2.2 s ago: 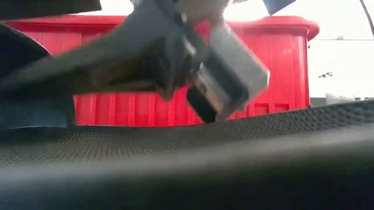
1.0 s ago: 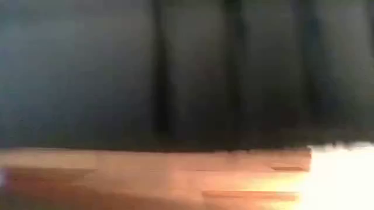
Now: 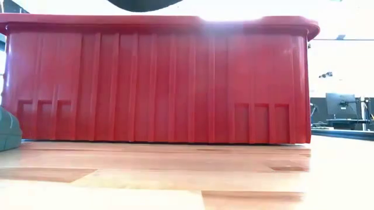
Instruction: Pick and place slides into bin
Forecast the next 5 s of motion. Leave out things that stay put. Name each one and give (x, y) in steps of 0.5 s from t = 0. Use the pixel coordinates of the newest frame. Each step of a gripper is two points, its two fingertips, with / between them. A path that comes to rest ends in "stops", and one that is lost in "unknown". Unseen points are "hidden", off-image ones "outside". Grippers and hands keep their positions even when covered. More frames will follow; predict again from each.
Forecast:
black slide sandal: (143, 4) hidden hidden (200, 8) hidden hidden hidden hidden hidden hidden hidden
right gripper: outside outside outside outside (199, 67)/(203, 67) (198, 82)/(203, 82) (196, 88)/(201, 88) (193, 98)/(198, 98) (193, 99)/(198, 99) (188, 98)/(203, 98) (188, 92)/(208, 92)

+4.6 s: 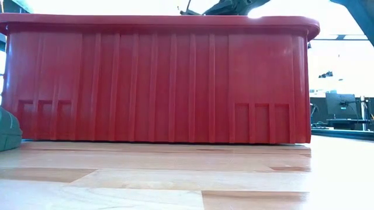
right gripper: (187, 98)/(205, 98) (188, 90)/(209, 90) (189, 85)/(210, 85) (189, 82)/(210, 82) (189, 80)/(210, 80) (189, 73)/(210, 73) (188, 63)/(209, 63) (187, 55)/(208, 55) outside outside outside

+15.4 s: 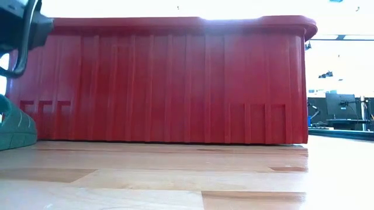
green slide sandal: (15, 127) (16, 126) (24, 85) hidden hidden hidden (146, 9) hidden hidden hidden hidden
left gripper: outside outside outside outside outside outside outside (132, 52)/(137, 52) (127, 83)/(132, 83) (126, 96)/(131, 96) (121, 96)/(136, 95)

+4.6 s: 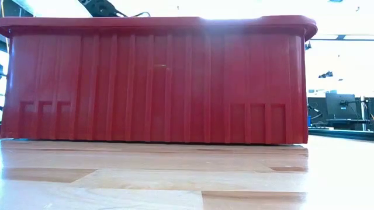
left gripper: (126, 98)/(131, 98) (119, 96)/(137, 95) (116, 91)/(138, 90) (112, 74)/(135, 74) (109, 48)/(131, 48) outside outside outside outside outside outside

